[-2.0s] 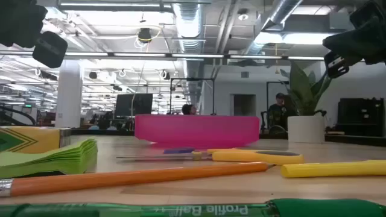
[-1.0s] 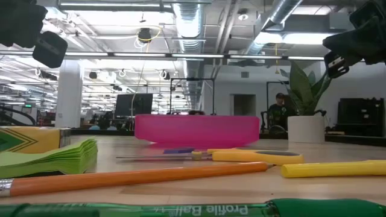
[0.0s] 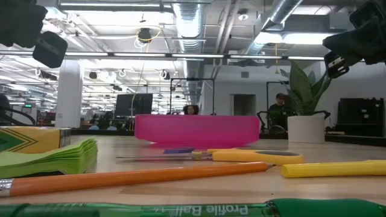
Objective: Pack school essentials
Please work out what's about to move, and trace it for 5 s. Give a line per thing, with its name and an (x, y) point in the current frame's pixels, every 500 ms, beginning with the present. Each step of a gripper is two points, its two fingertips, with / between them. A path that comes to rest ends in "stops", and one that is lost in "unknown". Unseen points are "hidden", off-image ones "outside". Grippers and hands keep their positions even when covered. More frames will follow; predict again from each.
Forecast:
robot's left gripper: (49, 12)/(49, 12) (73, 29)/(73, 29) (83, 37)/(83, 35) outside outside outside (211, 62)/(229, 42) (191, 93)/(207, 79) (197, 89)/(213, 74) (196, 125)/(215, 121) (191, 163)/(209, 168)
robot's right gripper: (329, 44)/(329, 45) (329, 44)/(329, 45) (329, 44)/(329, 45) (327, 32)/(327, 33) (327, 33)/(327, 34) (329, 43)/(328, 44) (338, 39)/(338, 40) (337, 40)/(337, 41) (329, 43)/(329, 44) stops

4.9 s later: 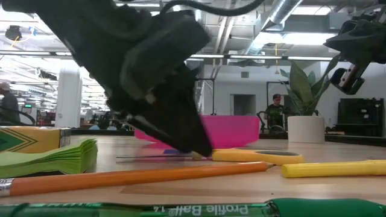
yellow-handled scissors: (220, 156) (244, 134) (269, 113) (291, 83) (250, 55) (219, 77) (205, 105) hidden hidden hidden hidden
robot's left gripper: (191, 155)/(210, 158) (182, 180)/(185, 181) (231, 138)/(235, 137) (263, 70)/(268, 68) (225, 48)/(228, 46) (203, 76)/(204, 76) (193, 105)/(195, 105) (189, 121)/(191, 121) (188, 121)/(193, 121) (216, 65)/(225, 54) outside
robot's right gripper: (330, 44)/(329, 45) (329, 46)/(329, 46) (329, 45)/(329, 46) (329, 45)/(329, 46) (329, 45)/(329, 46) (329, 45)/(329, 46) (329, 46)/(329, 47) (329, 47)/(329, 48) (329, 47)/(328, 48) outside outside/(378, 11)

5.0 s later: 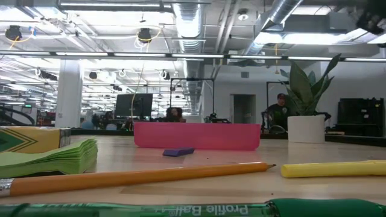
robot's left gripper: outside (34, 2)/outside outside outside outside outside (55, 3)/(55, 3) outside outside outside outside
robot's right gripper: outside/(378, 11) outside outside outside outside outside outside outside outside stops

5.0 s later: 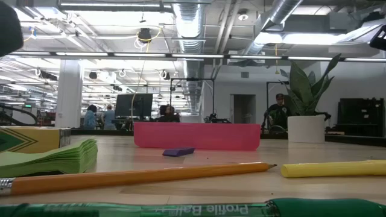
green ballpoint pen: (193, 210) (193, 210) (241, 195) (244, 193) (247, 191) stops
robot's left gripper: outside outside (47, 126)/(47, 126) outside (2, 41)/outside (24, 134)/outside (21, 164)/outside outside outside (119, 56)/(119, 56) outside
robot's right gripper: outside outside outside outside outside outside outside outside outside outside outside/(370, 35)

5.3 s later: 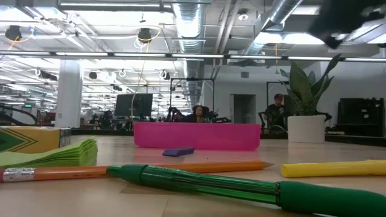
orange pencil: (134, 171) (134, 171) (134, 171) (133, 172) (175, 156) (196, 152) (197, 153) (198, 152) (206, 150) (229, 81) hidden
green sticky note pad: (48, 159) (48, 159) (48, 159) (48, 159) (77, 148) (92, 144) stops
purple eraser: (179, 152) (179, 152) (179, 152) (179, 152) (182, 150) (185, 149) stops
robot's right gripper: outside/(309, 24) (239, 8)/(220, 41) (242, 173)/(221, 174) (237, 214)/(231, 208) (229, 175)/(229, 175) (241, 114)/(241, 114) (246, 134)/(243, 138) (251, 186)/(250, 183) (253, 182)/(253, 182) (256, 96)/(256, 97) outside

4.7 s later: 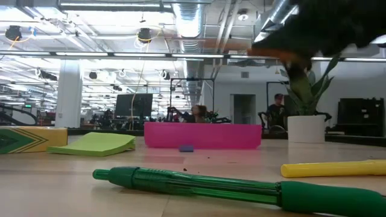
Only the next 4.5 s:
orange pencil: hidden hidden hidden hidden hidden hidden hidden (217, 31) (193, 78) (187, 94)
robot's left gripper: outside outside outside outside outside outside outside (229, 30)/(229, 30) (204, 94)/(204, 94) (194, 108)/(194, 108)
robot's right gripper: (252, 35)/(252, 36) outside outside outside outside outside outside outside outside outside

